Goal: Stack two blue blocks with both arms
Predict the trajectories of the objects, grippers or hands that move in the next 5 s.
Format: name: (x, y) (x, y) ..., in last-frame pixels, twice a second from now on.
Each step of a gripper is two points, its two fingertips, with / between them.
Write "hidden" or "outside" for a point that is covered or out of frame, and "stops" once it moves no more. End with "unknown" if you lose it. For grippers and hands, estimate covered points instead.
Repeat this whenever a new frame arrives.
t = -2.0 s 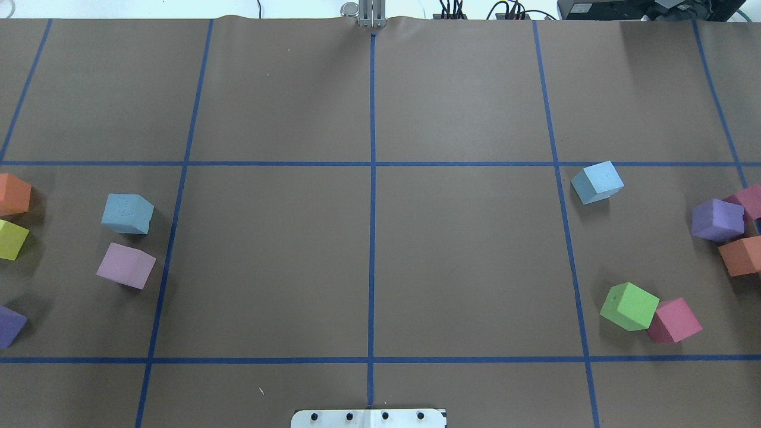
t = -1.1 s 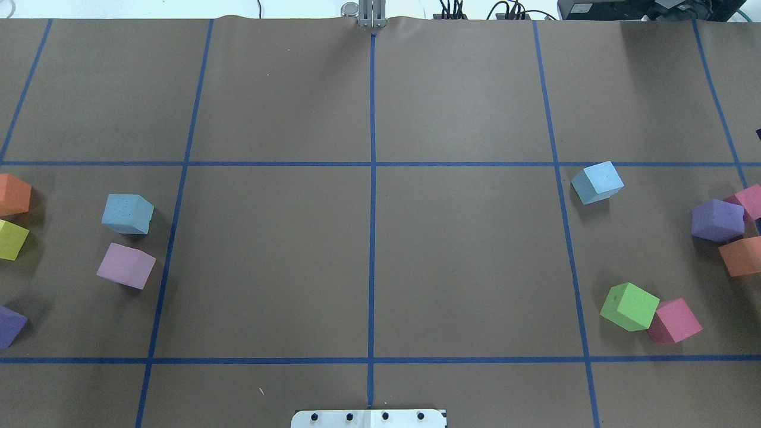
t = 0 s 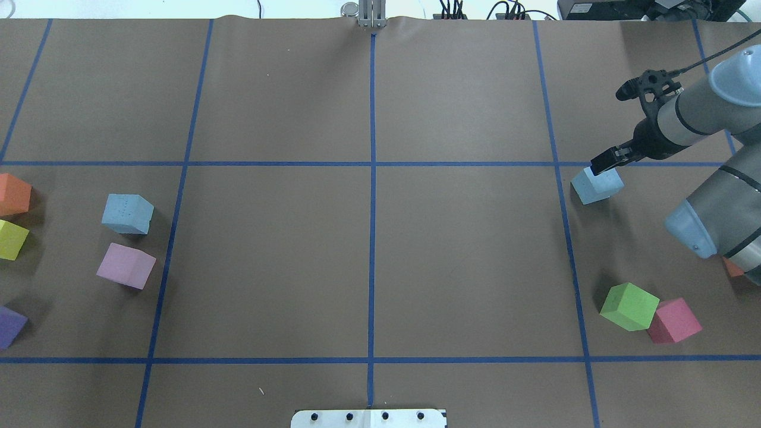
light blue block: (597, 182) (597, 182) (597, 182) (552, 175) (499, 166) (408, 195) (373, 222) (365, 234) stops
robot's right gripper: (592, 172)/(630, 159) (585, 184)/(622, 170) (580, 192)/(616, 177) (574, 188)/(597, 178) (490, 173)/(515, 169) (392, 199)/(420, 201) (358, 229)/(386, 230) (348, 239)/(383, 239) (343, 227)/(388, 227) (390, 132)/(438, 132) (541, 45)/(588, 42)

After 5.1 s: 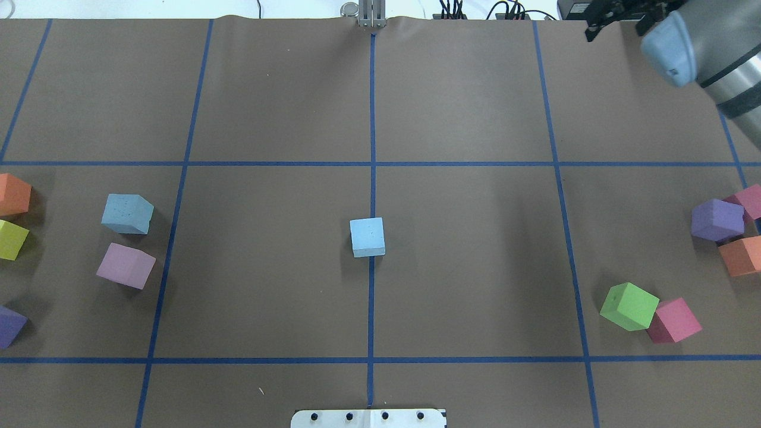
light blue block: (127, 213) (127, 213) (127, 213) (127, 213) (127, 213) (127, 213) (127, 213) (138, 211) (180, 201) (253, 203) (337, 217)
robot's left gripper: outside outside outside/(13, 114) (40, 152)/(88, 158) (92, 196)/(138, 199) (103, 207)/(146, 211) (107, 217)/(149, 221) (119, 219)/(151, 223) (139, 211)/(165, 213) (247, 206)/(276, 204) (331, 227)/(360, 223)
robot's right gripper: (589, 41)/(635, 35) (752, 100)/outside outside outside outside outside outside outside outside outside outside

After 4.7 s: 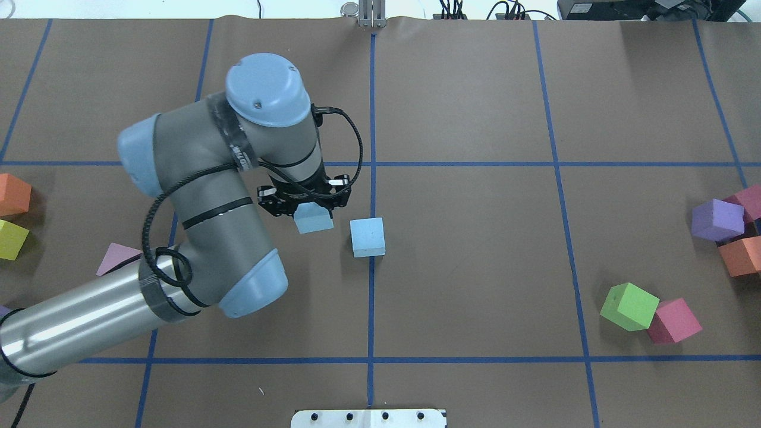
light blue block: (312, 213) (359, 221) (366, 228) stops
robot's left gripper: (298, 218)/(327, 214) (345, 228)/(373, 224) (354, 231)/(382, 228) (355, 238)/(383, 237) (357, 241)/(386, 240) (354, 233)/(382, 232) (348, 232)/(375, 232) (353, 237)/(381, 237) (351, 239)/(381, 239) (345, 234)/(393, 233) (326, 214)/(381, 211)

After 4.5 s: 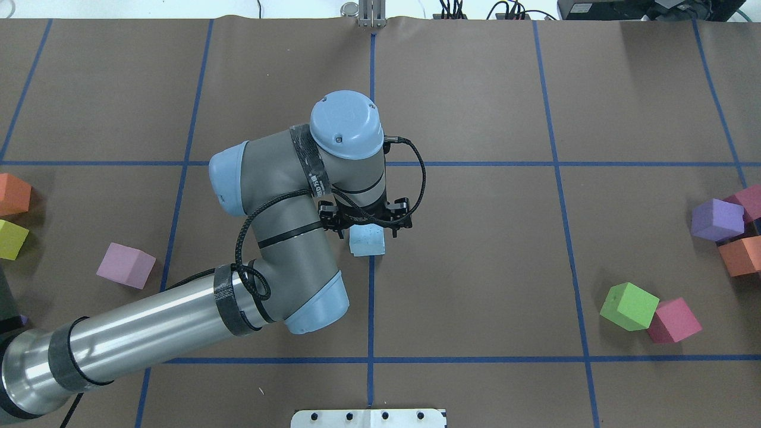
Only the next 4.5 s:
robot's left gripper: (345, 234)/(393, 234) (331, 218)/(386, 215) (215, 152)/(270, 156) (28, 105)/(79, 120) outside outside outside stops

